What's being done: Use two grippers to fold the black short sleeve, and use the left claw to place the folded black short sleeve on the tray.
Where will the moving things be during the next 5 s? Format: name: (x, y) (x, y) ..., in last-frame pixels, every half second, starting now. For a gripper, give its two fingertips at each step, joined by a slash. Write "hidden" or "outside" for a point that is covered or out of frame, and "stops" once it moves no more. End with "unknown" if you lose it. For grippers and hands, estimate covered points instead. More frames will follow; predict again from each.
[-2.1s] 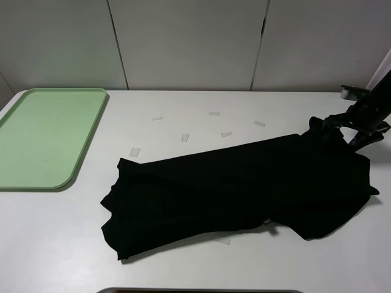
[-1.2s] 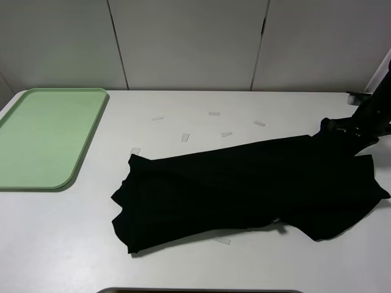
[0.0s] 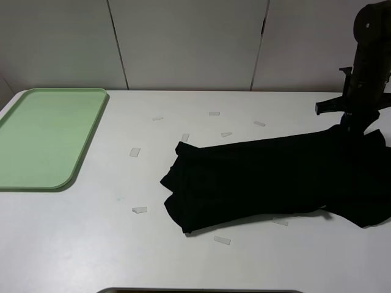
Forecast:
black short-sleeve shirt: (287, 177) (268, 179) (262, 180) stops
right gripper: (347, 138)/(351, 139) (298, 139)/(303, 140) (280, 143)/(285, 144) (245, 143)/(278, 146) (258, 143)/(298, 135) (263, 130)/(300, 122) (262, 138)/(296, 132) (264, 152)/(297, 149) (257, 143)/(290, 139) (254, 144)/(281, 137) (269, 145)/(277, 145)

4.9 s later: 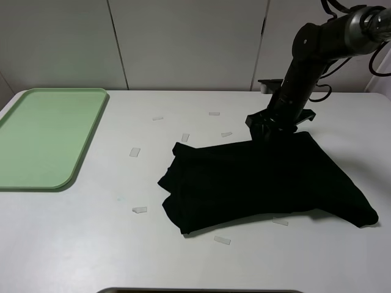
right gripper: (266, 144)/(275, 143) (274, 149)/(279, 149) (262, 152)/(272, 153) (241, 146)/(281, 145) (271, 115)/(312, 106) (321, 80)/(348, 69) outside outside outside outside outside

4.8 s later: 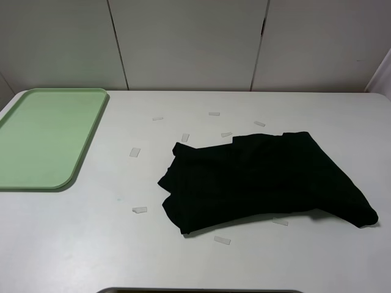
left gripper: outside outside outside outside outside outside (24, 116)/(19, 125) (92, 105)/(80, 117) (160, 94)/(141, 108) (179, 128)/(162, 144) (181, 136)/(158, 156)

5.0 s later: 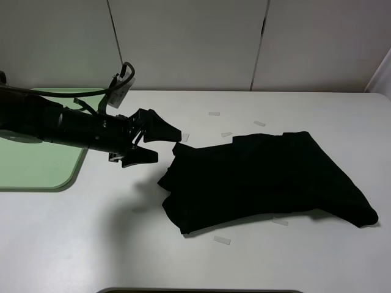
black short-sleeve shirt: (261, 180) (261, 180) (261, 180) (261, 180) (261, 180) (262, 180) (255, 179) (243, 178) (214, 179) (184, 183) (197, 175)
left gripper: (181, 136)/(158, 157) (179, 145)/(155, 163) (183, 152)/(159, 169) (192, 159)/(166, 175) (201, 166)/(174, 180) (204, 171)/(187, 180) (194, 169)/(185, 174) (175, 162)/(169, 166) (139, 162)/(135, 165) (103, 169)/(99, 172) (159, 137)/(153, 140)

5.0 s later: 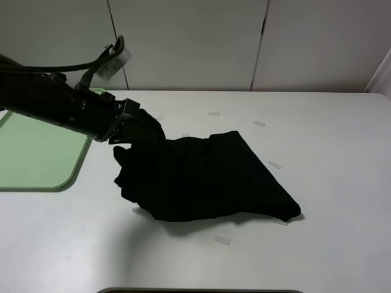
black short-sleeve shirt: (197, 175) (209, 177) (220, 178) (226, 177) (235, 175) (249, 165) (251, 167) (254, 169) stops
left gripper: (159, 137)/(153, 140) (195, 136)/(190, 140) (227, 137)/(223, 140) (243, 142)/(239, 145) (254, 140)/(249, 143) (258, 109)/(253, 112) (263, 118)/(258, 122) (273, 131)/(268, 135) (289, 136)/(269, 135) (311, 127)/(269, 121) (340, 110)/(294, 103)

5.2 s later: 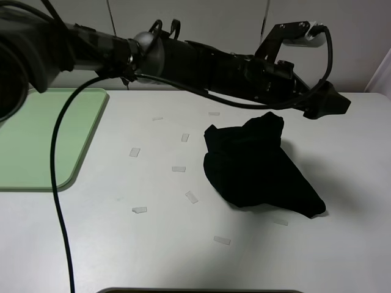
black short-sleeve shirt: (256, 167) (256, 167) (256, 167) (256, 167) (256, 167) (258, 167) (263, 170) (268, 171) (274, 172) stops
left gripper: (349, 105)/(302, 98) (282, 114)/(242, 119) (249, 127)/(214, 137) (243, 145)/(210, 154) (244, 150)/(215, 157) (262, 145)/(232, 152) (288, 160)/(260, 164) (295, 176)/(276, 176) (301, 191)/(290, 187) (304, 197)/(298, 191) (304, 195)/(299, 189)

